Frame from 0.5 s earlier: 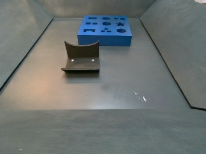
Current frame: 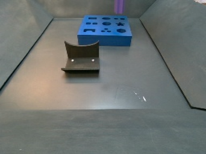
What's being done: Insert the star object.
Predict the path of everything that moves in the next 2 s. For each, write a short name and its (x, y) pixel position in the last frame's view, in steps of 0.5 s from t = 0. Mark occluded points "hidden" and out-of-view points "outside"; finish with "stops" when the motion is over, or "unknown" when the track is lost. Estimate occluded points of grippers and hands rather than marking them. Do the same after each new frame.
purple star peg: (119, 6) (120, 12) stops

